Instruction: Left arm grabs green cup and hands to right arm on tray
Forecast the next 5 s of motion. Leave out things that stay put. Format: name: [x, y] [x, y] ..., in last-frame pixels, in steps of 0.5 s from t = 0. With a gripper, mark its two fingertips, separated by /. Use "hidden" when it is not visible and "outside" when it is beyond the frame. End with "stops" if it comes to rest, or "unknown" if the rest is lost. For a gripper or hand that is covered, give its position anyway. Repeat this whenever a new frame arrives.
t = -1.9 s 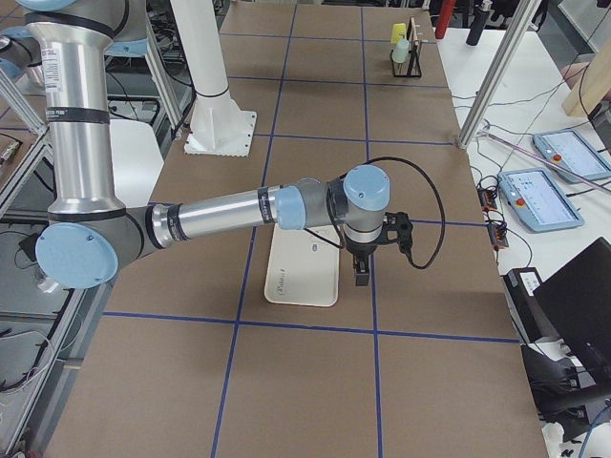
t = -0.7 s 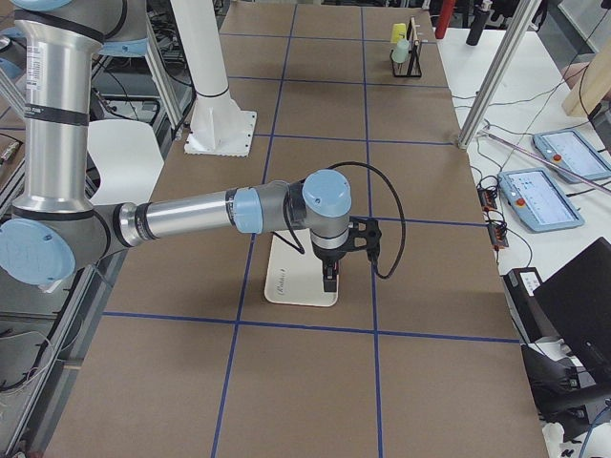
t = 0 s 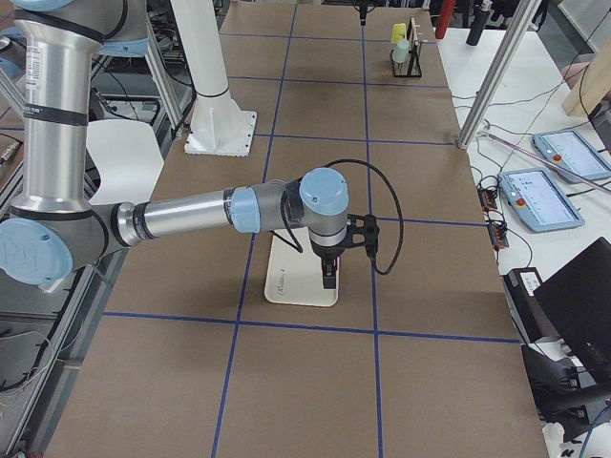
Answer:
pale green cup: [401, 51] [401, 51] [401, 51] [401, 51] [401, 51] [402, 47] [406, 36] [393, 32] [380, 29] [368, 30] [356, 31]
robot's left gripper: [361, 20]/[360, 31] [381, 37]/[379, 50] [389, 44]/[386, 58] [393, 45]/[391, 59] [396, 47]/[394, 61] [400, 47]/[398, 58] [403, 32]/[402, 42] [396, 18]/[396, 29] [376, 28]/[380, 32] [357, 42]/[365, 40] [349, 43]/[361, 33]
robot's right gripper: [330, 249]/[331, 282] [333, 249]/[336, 281] [332, 249]/[335, 281] [330, 252]/[333, 284] [330, 254]/[332, 287] [330, 255]/[332, 287] [330, 254]/[333, 286] [332, 246]/[336, 277] [342, 206]/[346, 235] [352, 149]/[354, 176] [346, 100]/[345, 127]

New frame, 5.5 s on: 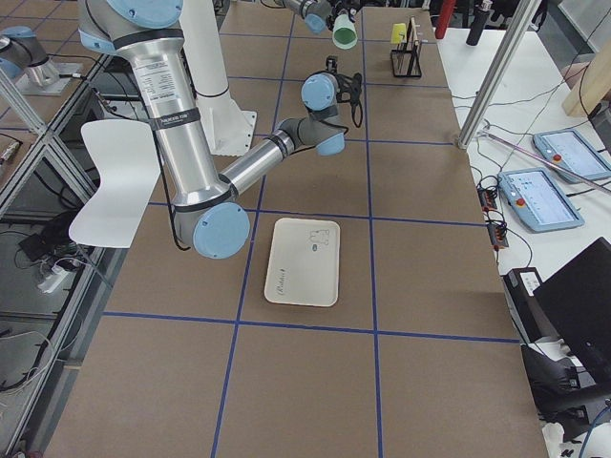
pale green cup: [345, 32] [336, 32] [328, 31] [323, 31] [319, 33] [316, 35] [319, 51] [327, 79] [336, 107] hidden hidden
robot's left gripper: [339, 40]/[351, 27] [330, 38]/[343, 25] [322, 38]/[336, 26] [314, 39]/[328, 28] [311, 42]/[326, 31] [309, 45]/[324, 34] [306, 44]/[327, 29] [319, 34]/[338, 17] [340, 34]/[353, 18] [354, 37]/[364, 28] [360, 35]/[369, 30]
robot's right gripper: [334, 69]/[331, 97] [320, 47]/[315, 74] [322, 42]/[316, 68] [322, 40]/[317, 64] [318, 38]/[314, 59] [314, 42]/[313, 51] [312, 47]/[312, 48] [318, 59]/[317, 60] [334, 111]/[334, 112] [354, 165]/[354, 166] [367, 207]/[367, 208]

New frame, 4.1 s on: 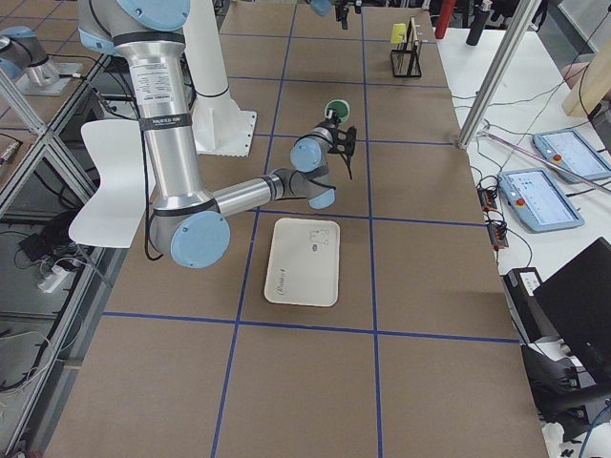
pale green cup: [337, 112] hidden hidden hidden [309, 249] [306, 250] [303, 251] stops
robot's left gripper: [344, 34]/[356, 19] [355, 37]/[364, 30] [360, 34]/[369, 29] [362, 31]/[370, 27] [360, 29]/[367, 27] [359, 29]/[366, 27] [359, 29]/[366, 27] [359, 28]/[366, 26] [359, 26]/[366, 24] [355, 16]/[357, 18] [342, 4]/[341, 11]
robot's right gripper: [337, 122]/[337, 123] [357, 173]/[357, 174] [369, 215]/[369, 217] [352, 246]/[352, 248] [316, 258]/[316, 259] [308, 255]/[308, 256] [305, 256]/[306, 257] [304, 256]/[304, 259] [306, 233]/[309, 255] [317, 218]/[319, 247] [320, 246]/[325, 276]

